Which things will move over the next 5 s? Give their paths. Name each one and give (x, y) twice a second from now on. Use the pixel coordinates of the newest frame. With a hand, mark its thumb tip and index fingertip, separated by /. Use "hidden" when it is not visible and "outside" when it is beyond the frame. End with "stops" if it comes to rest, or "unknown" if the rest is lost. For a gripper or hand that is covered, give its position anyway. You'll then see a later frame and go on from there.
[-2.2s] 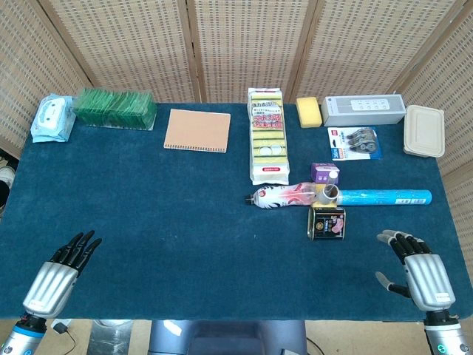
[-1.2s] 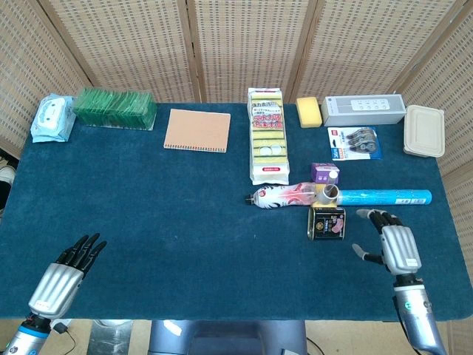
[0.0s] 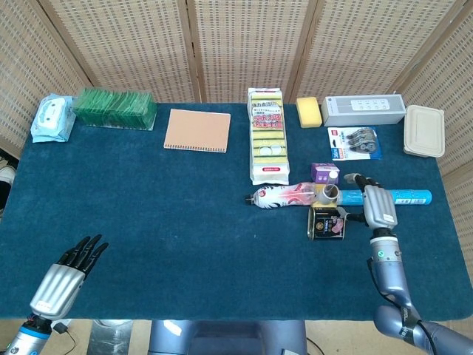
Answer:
clear test tube with white cap: (329, 187) (329, 187) (329, 187) (329, 187) (329, 188) (330, 193) (328, 199) (325, 195) (325, 192) (330, 192) (337, 195)
right robot hand: (338, 208)/(344, 177) (327, 204)/(334, 174) (323, 200)/(330, 172) (322, 199)/(329, 174) (320, 198)/(327, 177) (319, 196)/(326, 180) (318, 193)/(325, 183) (315, 189)/(324, 181) (315, 185)/(324, 179) (318, 182)/(327, 180) (322, 183)/(332, 183)

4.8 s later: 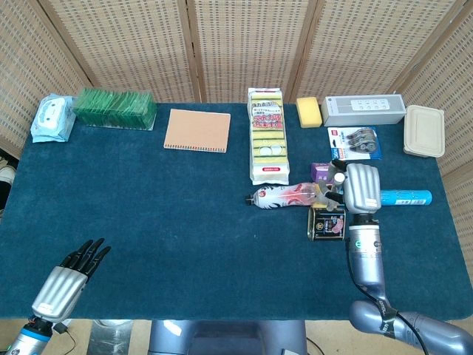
clear test tube with white cap: (334, 192) (341, 198) (348, 231) (364, 234) (357, 237) (350, 255) (337, 265) (307, 274) (320, 248) (316, 217) (322, 195)
right robot hand: (320, 181)/(329, 180) (326, 186)/(336, 187) (331, 217)/(342, 222) (348, 216)/(360, 223) (338, 220)/(350, 228) (329, 241)/(342, 249) (318, 256)/(329, 261) (295, 266)/(303, 269) (301, 234)/(313, 240) (299, 202)/(312, 207) (305, 179)/(318, 184)

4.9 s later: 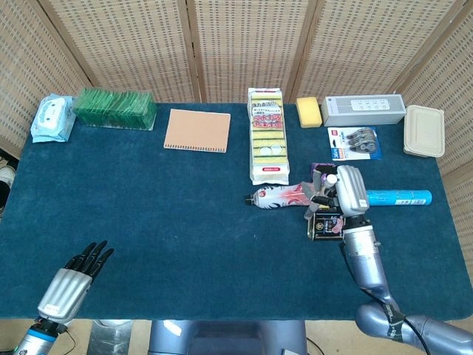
clear test tube with white cap: (320, 198) (330, 180) (336, 172) (346, 170) (346, 173) (344, 175) (345, 175) (343, 179) (339, 181) (337, 184) (336, 187)
left robot hand: (98, 265)/(114, 249) (100, 266)/(116, 250) (103, 266)/(120, 250) (105, 266)/(121, 251) (107, 267)/(123, 251) (107, 267)/(123, 251) stops
right robot hand: (303, 183)/(316, 187) (313, 165)/(327, 169) (320, 158)/(333, 162) (330, 155)/(343, 160) (331, 158)/(344, 163) (329, 160)/(342, 164) (331, 160)/(344, 165) (328, 166)/(341, 170) (324, 170)/(336, 173) (322, 174)/(335, 176) (321, 180)/(333, 180)

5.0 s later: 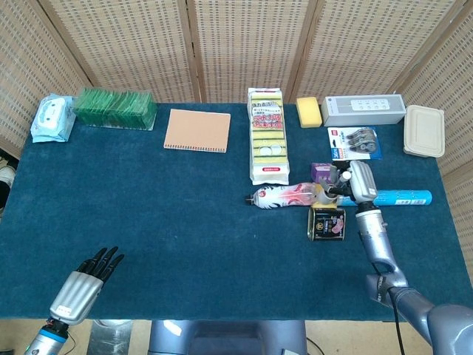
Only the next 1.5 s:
right robot hand: (321, 180)/(333, 180) (322, 182)/(329, 176) (322, 184)/(325, 169) (329, 190)/(329, 167)

